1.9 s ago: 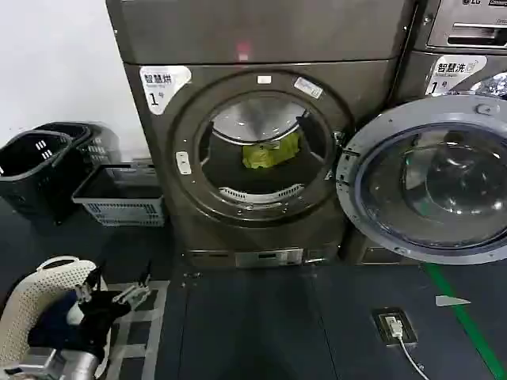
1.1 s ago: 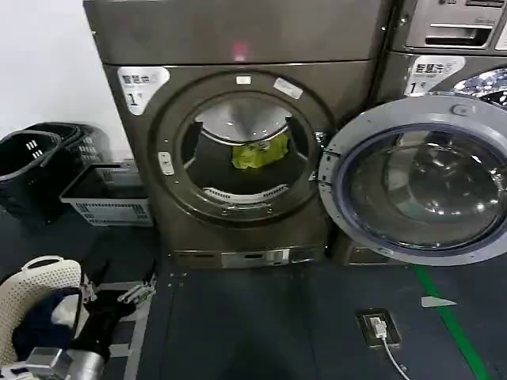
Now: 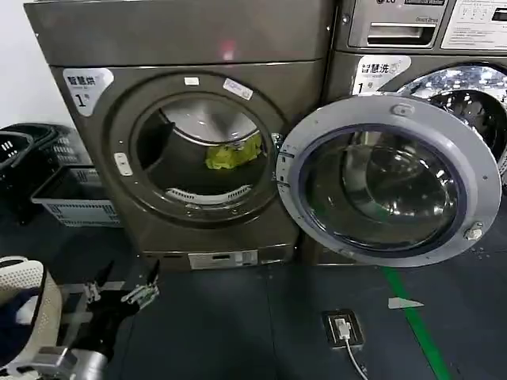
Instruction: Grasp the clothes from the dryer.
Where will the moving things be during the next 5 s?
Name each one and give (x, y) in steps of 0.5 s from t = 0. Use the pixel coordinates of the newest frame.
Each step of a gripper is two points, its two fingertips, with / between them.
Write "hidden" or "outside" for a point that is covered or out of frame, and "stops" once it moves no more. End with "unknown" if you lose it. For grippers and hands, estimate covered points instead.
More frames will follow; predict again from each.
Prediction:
yellow-green cloth: (234, 152) (219, 154) (215, 156) (211, 159) (207, 167) (205, 175) (205, 183) (206, 192) (206, 203) (207, 211) hidden
black two-finger gripper: (113, 260)/(158, 260) (114, 260)/(160, 258) (115, 256)/(160, 256) (115, 252)/(161, 254) (118, 250)/(163, 252) (120, 249)/(164, 251) (120, 251)/(165, 252) stops

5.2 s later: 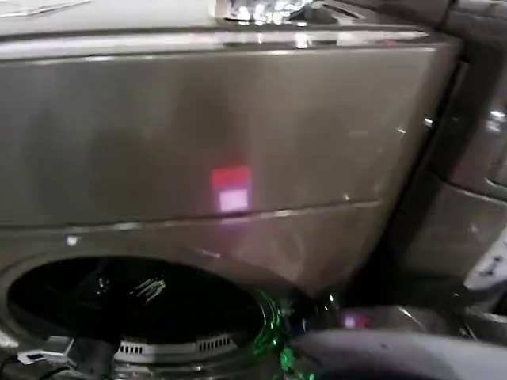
black two-finger gripper: (120, 253)/(164, 256) (127, 242)/(166, 244) (135, 230)/(169, 233) (153, 218)/(182, 221) (170, 211)/(196, 214) (183, 216)/(206, 218) (192, 225)/(212, 227) (201, 230)/(213, 232) (204, 229)/(208, 230) (195, 220)/(199, 221) (182, 212)/(186, 213)

